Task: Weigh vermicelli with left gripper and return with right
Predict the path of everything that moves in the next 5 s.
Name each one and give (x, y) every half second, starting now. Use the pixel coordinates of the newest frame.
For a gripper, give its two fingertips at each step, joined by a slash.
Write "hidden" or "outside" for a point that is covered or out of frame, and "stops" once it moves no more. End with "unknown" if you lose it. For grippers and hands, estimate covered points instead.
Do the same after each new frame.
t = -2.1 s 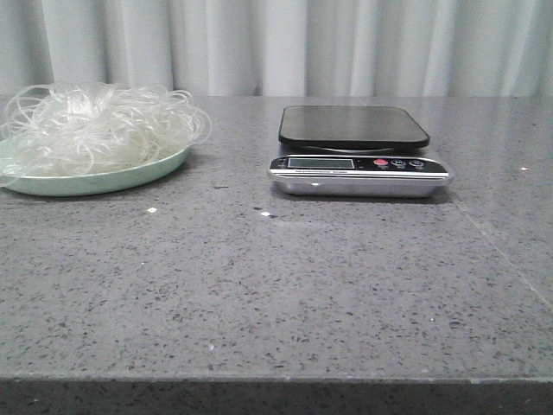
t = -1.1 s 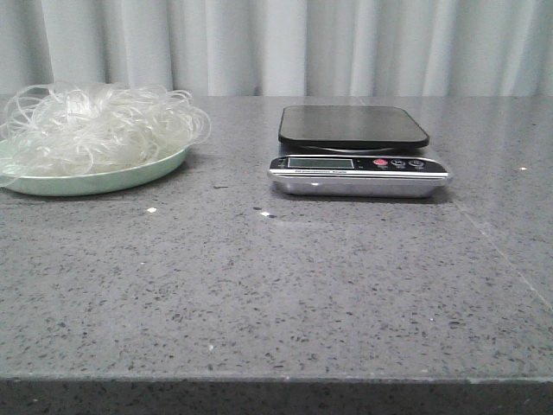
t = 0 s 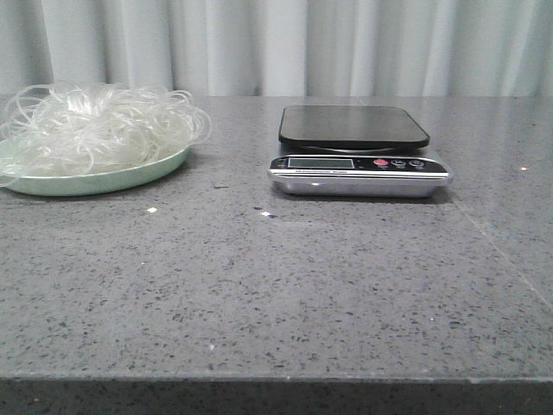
white vermicelli bundle: (101, 131) (101, 131) (101, 131) (101, 131) (101, 134) (102, 129) (138, 69) (244, 30) (354, 89) stops
left gripper: outside outside outside (64, 88)/(122, 93) (71, 106)/(123, 109) (86, 102)/(119, 104) (88, 76)/(120, 81) outside (330, 47)/(358, 52) outside outside

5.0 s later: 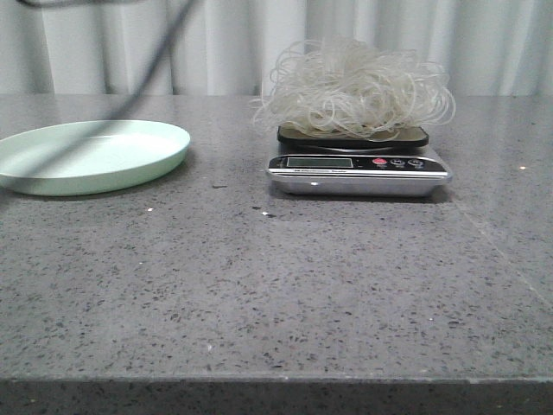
right gripper: outside outside outside outside outside outside outside outside (328, 76)/(378, 67) (337, 83)/(372, 73) outside

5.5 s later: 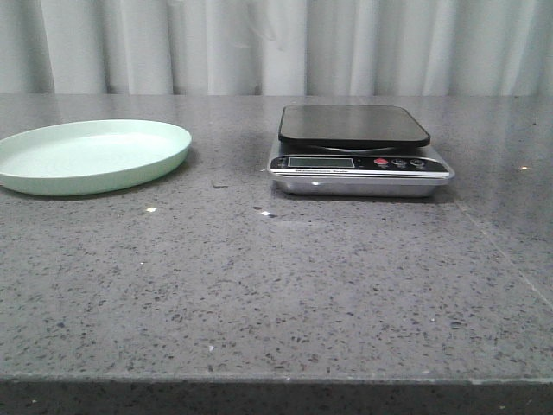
white vermicelli bundle: hidden (100, 73) (94, 127) stops
right gripper: outside (68, 30)/(107, 25) (74, 94)/(114, 87) (71, 97)/(116, 90) outside outside outside outside outside outside outside

